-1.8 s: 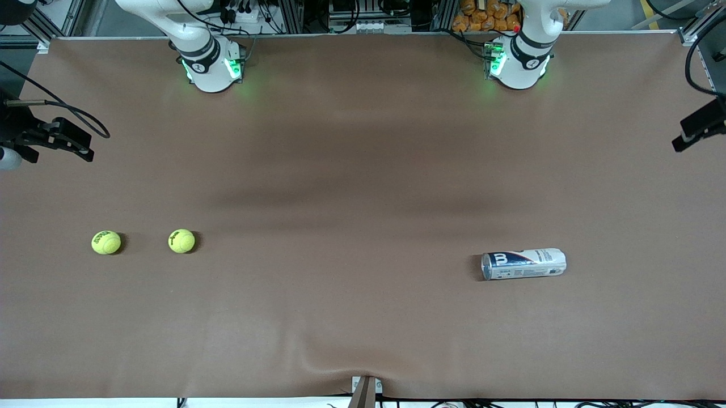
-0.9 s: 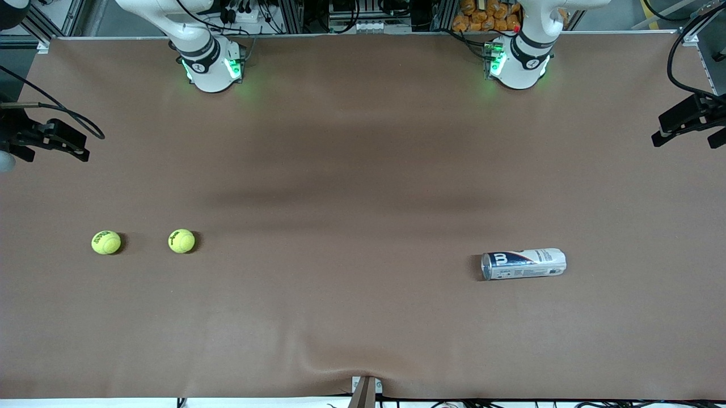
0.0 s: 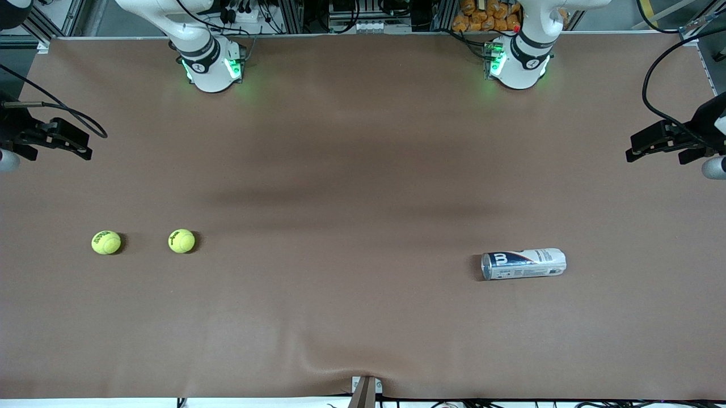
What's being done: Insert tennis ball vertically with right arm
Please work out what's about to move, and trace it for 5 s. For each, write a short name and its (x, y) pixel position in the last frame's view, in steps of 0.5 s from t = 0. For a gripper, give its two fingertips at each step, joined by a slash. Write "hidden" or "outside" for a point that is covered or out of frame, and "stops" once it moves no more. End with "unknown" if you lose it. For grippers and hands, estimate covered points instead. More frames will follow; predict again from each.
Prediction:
tennis ball can: (524, 264) (524, 264) (524, 264) (524, 264) (524, 264) (524, 264) (524, 265) (524, 266) (523, 269) (504, 272) (453, 268)
robot's left gripper: (629, 158)/(677, 159) (599, 171)/(645, 179) (575, 199)/(618, 211) (548, 231)/(579, 256) (536, 247)/(556, 277) (525, 252)/(543, 281) (515, 254)/(530, 282) (511, 257)/(522, 281) (513, 263)/(521, 282) (492, 266)/(500, 287) (442, 257)/(453, 279)
robot's right gripper: (38, 156)/(88, 155) (38, 156)/(89, 155) (39, 156)/(89, 155) (40, 153)/(89, 153) (56, 171)/(103, 171) (97, 200)/(137, 199) (135, 223)/(169, 222) (153, 240)/(185, 241) (162, 244)/(192, 244) (165, 242)/(195, 242) (170, 241)/(191, 241)

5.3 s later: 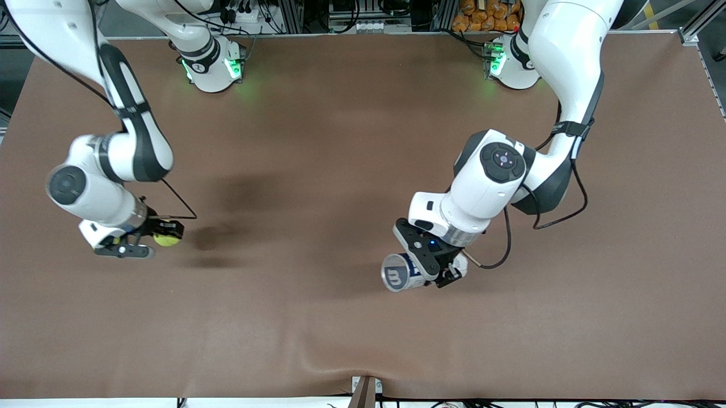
tennis ball can: (423, 269) (370, 254) (317, 240) (303, 230) (299, 222) stops
yellow tennis ball: (167, 233) (126, 199) (86, 165) (88, 165) (120, 182) (189, 208) (241, 216) (273, 218) (282, 217) (290, 217) (295, 216)
robot's left gripper: (411, 262)/(425, 283) (352, 250)/(369, 269) (301, 236)/(319, 252) (292, 228)/(308, 243) (286, 219)/(303, 233) stops
robot's right gripper: (155, 234)/(177, 235) (118, 208)/(144, 210) (72, 160)/(103, 163) (70, 162)/(101, 164) (100, 180)/(128, 182) (182, 205)/(208, 209) (237, 214)/(264, 220) (259, 216)/(285, 222) (278, 212)/(303, 217) (276, 210)/(306, 216) (236, 210)/(273, 214)

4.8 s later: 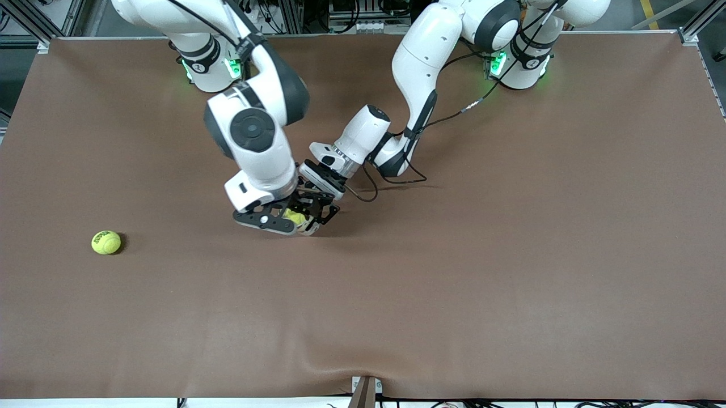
yellow tennis ball: (107, 243) (107, 243) (107, 243) (107, 243) (107, 243) (107, 242) (107, 242) (105, 240) (135, 221) (223, 210) (281, 219)
robot's right gripper: (270, 209)/(305, 216) (156, 212)/(196, 211) (70, 218)/(109, 212) (72, 236)/(107, 233) (79, 240)/(111, 237) (82, 245)/(114, 243) (89, 243)/(116, 241) (93, 241)/(116, 239) (121, 218)/(148, 220) (216, 200)/(241, 210) (273, 212)/(295, 224)

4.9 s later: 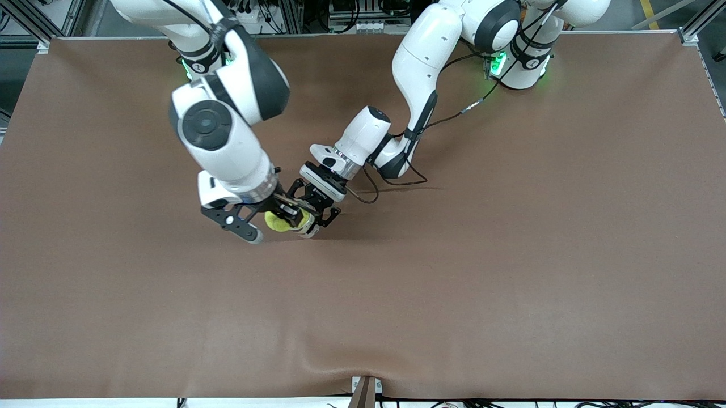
yellow tennis ball: (280, 219) (286, 219) (291, 219) (295, 218) (295, 212) stops
robot's left gripper: (287, 217)/(306, 232) (286, 216)/(307, 232) (286, 215)/(308, 232) (286, 215)/(308, 232) (282, 208)/(308, 228) (280, 205)/(306, 224) (282, 206)/(307, 226) (283, 209)/(308, 229) (286, 205)/(310, 225) (290, 197)/(314, 217) (302, 187)/(325, 205)
robot's right gripper: (270, 210)/(292, 223) (281, 216)/(303, 228) (274, 208)/(296, 219) (285, 205)/(307, 217) (277, 204)/(307, 221) (217, 200)/(253, 213) (116, 170)/(159, 175) (95, 153)/(140, 157) (93, 155)/(138, 159) (88, 152)/(134, 156) (85, 147)/(129, 152)

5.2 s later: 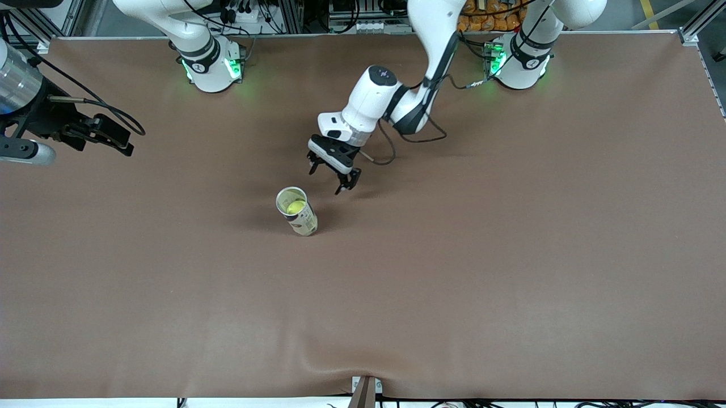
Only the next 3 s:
robot's left gripper: (311, 175)/(335, 193) (349, 179)/(376, 197) (402, 199)/(430, 219) (496, 217)/(534, 233) (593, 196)/(637, 205) (636, 172)/(681, 171) (629, 164)/(672, 159)
robot's right gripper: (85, 147)/(129, 151) (82, 148)/(127, 152) (60, 150)/(110, 151) (44, 141)/(96, 143) stops

